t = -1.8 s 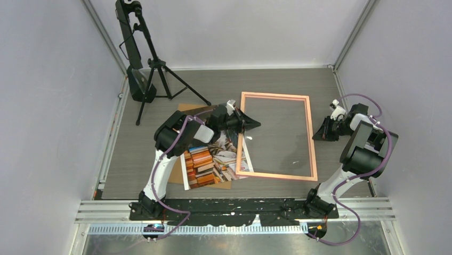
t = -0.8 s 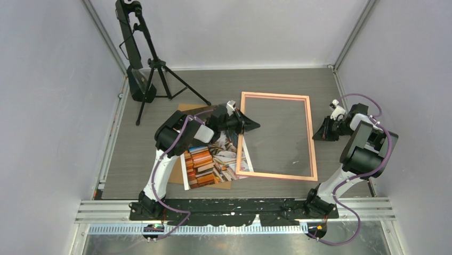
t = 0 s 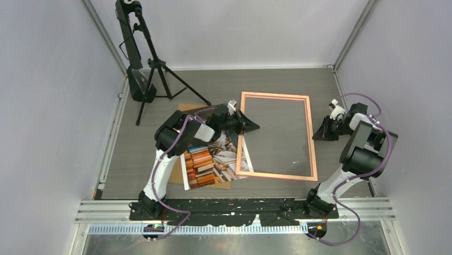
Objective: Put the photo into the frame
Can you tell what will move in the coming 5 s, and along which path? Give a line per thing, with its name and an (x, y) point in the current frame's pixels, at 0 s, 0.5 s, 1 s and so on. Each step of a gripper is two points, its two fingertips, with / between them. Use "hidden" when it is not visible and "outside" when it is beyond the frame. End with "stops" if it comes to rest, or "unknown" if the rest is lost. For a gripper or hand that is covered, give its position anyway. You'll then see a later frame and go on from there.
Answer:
robot's left gripper: (260, 127)/(260, 127) (260, 127)/(260, 127) (259, 128)/(259, 128) (259, 129)/(259, 129) (259, 129)/(259, 129) (259, 129)/(259, 129) (259, 129)/(259, 129) (259, 129)/(259, 129) (259, 130)/(259, 129) (258, 131)/(262, 126) (252, 133)/(260, 126)
robot's right gripper: (313, 138)/(313, 138) (313, 138)/(313, 138) (312, 138)/(313, 138) (311, 138)/(313, 138) (308, 137)/(315, 138) (304, 130)/(311, 130) (282, 126)/(289, 124) (269, 134)/(274, 131) stops

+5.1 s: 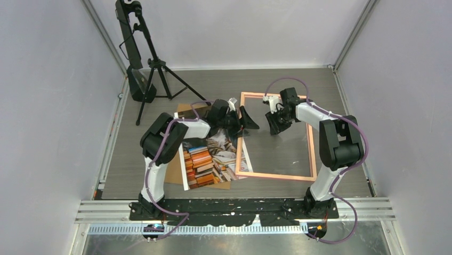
light wooden picture frame: (276, 135) (276, 135) (276, 135) (276, 135) (276, 135) (276, 135) (276, 135) (279, 135) (282, 134) (286, 133) (287, 133)
robot's left gripper: (250, 133)/(258, 127) (241, 130)/(252, 123) (235, 129)/(247, 122) (224, 115)/(236, 111) (200, 117)/(215, 123) (180, 134)/(195, 144) (172, 137)/(188, 144) (173, 141)/(189, 147) (175, 143)/(191, 147) (174, 146)/(189, 147) (175, 150)/(190, 149)
robot's right gripper: (271, 134)/(276, 131) (271, 134)/(276, 131) (271, 135)/(276, 132) (270, 131)/(280, 125) (271, 124)/(285, 113) (237, 139)/(246, 123) (232, 147)/(238, 132) (239, 147)/(245, 131) (250, 148)/(257, 133) (244, 148)/(252, 133) (237, 145)/(246, 135)

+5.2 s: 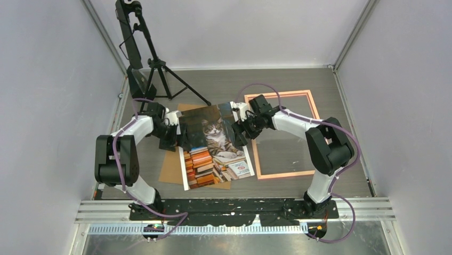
robot's right gripper: (236, 145)/(246, 137) (235, 144)/(245, 137) (234, 143)/(244, 137) (235, 142)/(245, 136) (235, 141)/(245, 136) (235, 141)/(244, 136) (239, 139)/(245, 136) (240, 140)/(244, 139) (243, 141)/(248, 140) (244, 143)/(250, 140) (245, 146)/(253, 142)

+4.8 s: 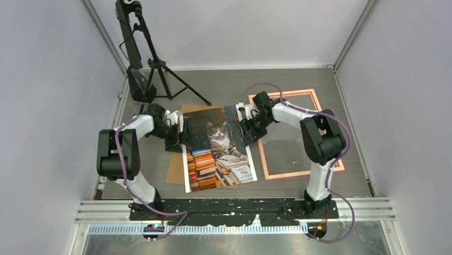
cat and books photo: (216, 147) (216, 147) (215, 147) (215, 147) (216, 148) (216, 149) (216, 149) (216, 150) (217, 148) (219, 144) (224, 137)
robot's left gripper: (183, 152)/(196, 147) (183, 152)/(196, 147) (183, 152)/(196, 147) (183, 152)/(196, 147) (183, 152)/(196, 147) (183, 152)/(196, 147) (183, 152)/(196, 147) (184, 152)/(196, 147) (184, 152)/(196, 147) (184, 151)/(197, 147) (183, 130)/(197, 127)
robot's right gripper: (245, 145)/(252, 142) (244, 147)/(251, 143) (239, 147)/(246, 146) (241, 144)/(245, 144) (243, 145)/(248, 146) (249, 151)/(255, 150) (245, 155)/(251, 155) (244, 155)/(248, 157) (245, 154)/(247, 155) (248, 145)/(249, 145) (251, 131)/(251, 131)

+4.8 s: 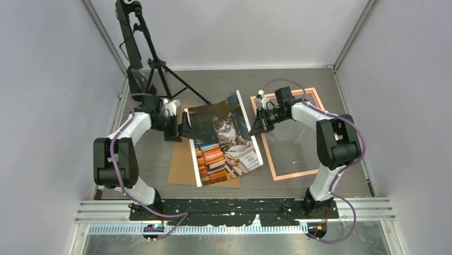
cat and books photo: (222, 139) (228, 133) (231, 128) (232, 121) (232, 114) (233, 110) (235, 107) (238, 104) (240, 102) (236, 100) (232, 101)
robot's left gripper: (183, 141)/(196, 138) (199, 107)/(214, 103) (224, 99)/(239, 89) (234, 100)/(247, 87) (236, 99)/(249, 86) (239, 97)/(249, 86) (241, 92)/(246, 87) (244, 92)/(244, 92) (244, 91)/(244, 91) (238, 91)/(238, 91) (230, 95)/(230, 95)
robot's right gripper: (250, 135)/(250, 135) (253, 124)/(253, 124) (254, 118)/(254, 118) (250, 115)/(251, 115) (251, 104)/(251, 104) (245, 98)/(245, 98) (241, 102)/(241, 101) (241, 103)/(241, 102) (234, 109)/(243, 99) (230, 112)/(246, 95) (266, 91)/(288, 81)

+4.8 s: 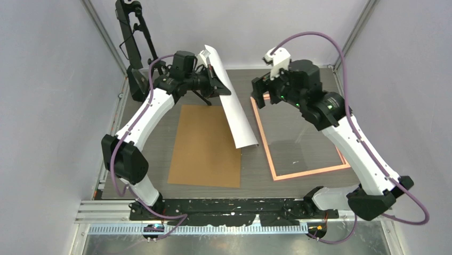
cat and books photo: (233, 99) (230, 105) (228, 111) (227, 115) (224, 114) (225, 108) (229, 97) (232, 88) (245, 89) (265, 105) (266, 133)
light wooden picture frame: (297, 132) (297, 132) (297, 132) (297, 132) (297, 132) (297, 132) (294, 133) (286, 136) (279, 137) stops
robot's left gripper: (231, 93)/(231, 93) (228, 101)/(228, 101) (227, 102)/(227, 102) (227, 104)/(227, 104) (223, 99)/(223, 99) (223, 91)/(223, 91) (225, 81)/(225, 81) (228, 72)/(228, 72) (240, 72)/(240, 71) (259, 81)/(259, 81) (248, 115)/(248, 115)
robot's right gripper: (251, 94)/(271, 82) (295, 98)/(317, 95) (314, 113)/(334, 113) (319, 119)/(336, 120) (319, 122)/(335, 124) (319, 125)/(334, 127) (316, 128)/(330, 130) (309, 134)/(322, 139) (300, 132)/(313, 139) (310, 130)/(321, 139) (310, 130)/(322, 139)

